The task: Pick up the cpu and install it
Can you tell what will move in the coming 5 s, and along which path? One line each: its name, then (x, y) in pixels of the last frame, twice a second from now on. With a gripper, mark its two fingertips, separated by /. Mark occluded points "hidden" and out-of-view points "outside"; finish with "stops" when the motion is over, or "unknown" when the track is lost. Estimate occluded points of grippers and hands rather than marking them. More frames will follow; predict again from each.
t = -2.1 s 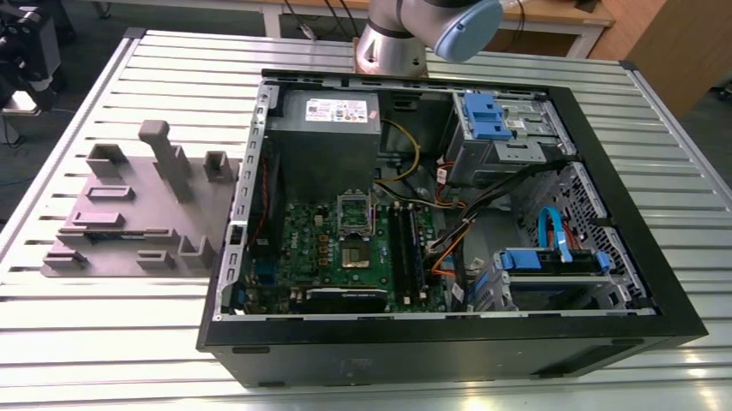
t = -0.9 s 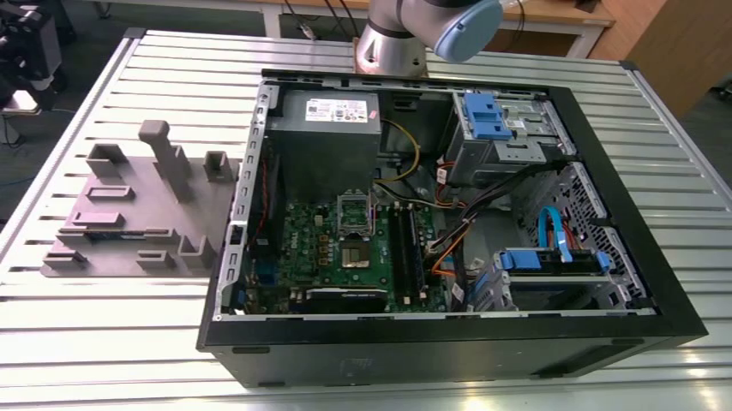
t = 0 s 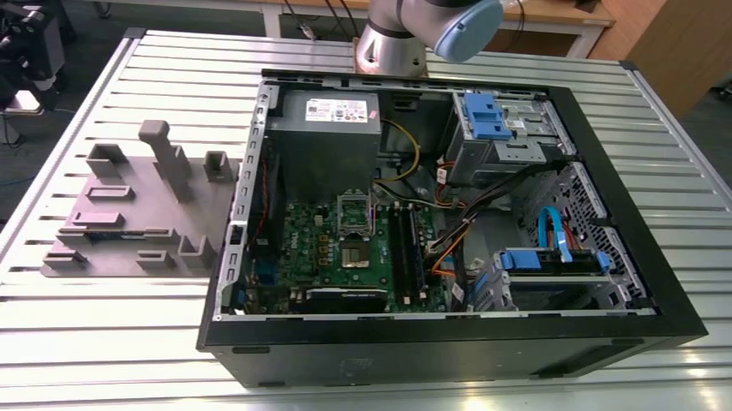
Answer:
square silver CPU chip: (23, 103) (24, 103) (26, 103) (27, 103) (28, 103) (29, 103) (32, 103) (34, 103) stops

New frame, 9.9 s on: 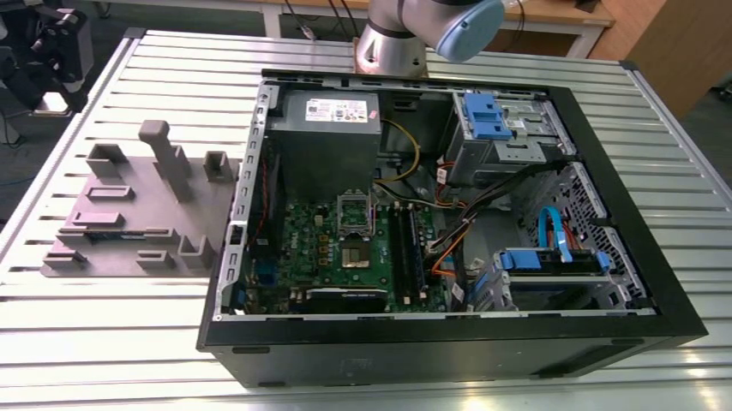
square silver CPU chip: (51, 104) (54, 104) (56, 104) (59, 104) (64, 104) (80, 105) (88, 105) (90, 105) (92, 105) stops
gripper: (84, 115)/(46, 114) (85, 115)/(47, 114) (88, 115)/(50, 114) (91, 115)/(53, 114) (93, 115)/(55, 114) (97, 115)/(59, 114) (117, 116)/(80, 115) (119, 116)/(82, 115) (122, 116)/(85, 115) stops

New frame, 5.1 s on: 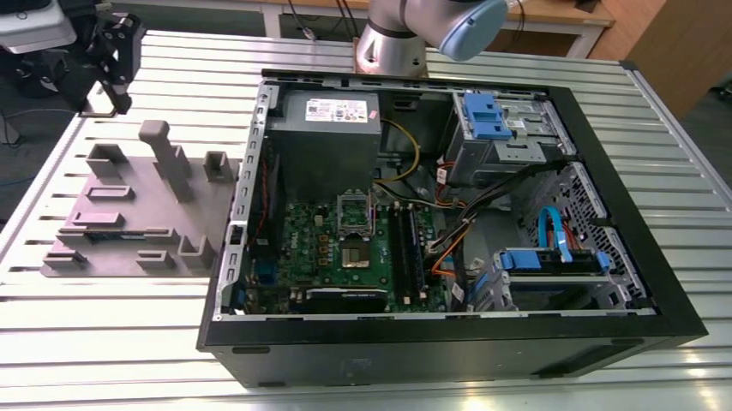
square silver CPU chip: (98, 106) (99, 106) (102, 106) (108, 106) (110, 106) (112, 106) (116, 106) (119, 106) (123, 106) stops
gripper: (127, 116)/(89, 115) (128, 116)/(91, 115) (130, 116)/(92, 115) (136, 116)/(99, 115) (138, 116)/(101, 115) (141, 116)/(104, 115) (145, 116)/(108, 115) (148, 117)/(111, 115) (151, 117)/(114, 115) (154, 117)/(117, 115) (157, 117)/(120, 115)

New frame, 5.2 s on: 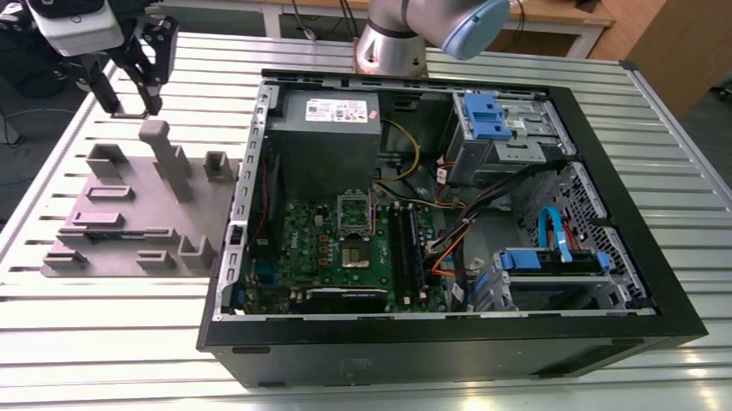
square silver CPU chip: (129, 106) (131, 106) (133, 107) (135, 107) (137, 107) (139, 107) (141, 107) (144, 107) (145, 107) stops
gripper: (158, 117)/(121, 115) (160, 117)/(123, 115) (161, 117)/(124, 115) (164, 117)/(127, 115) (165, 117)/(128, 116) (167, 117)/(130, 116) (170, 117)/(133, 116) (172, 117)/(135, 116) (174, 117)/(137, 116) (177, 117)/(140, 116) (180, 117)/(143, 116)

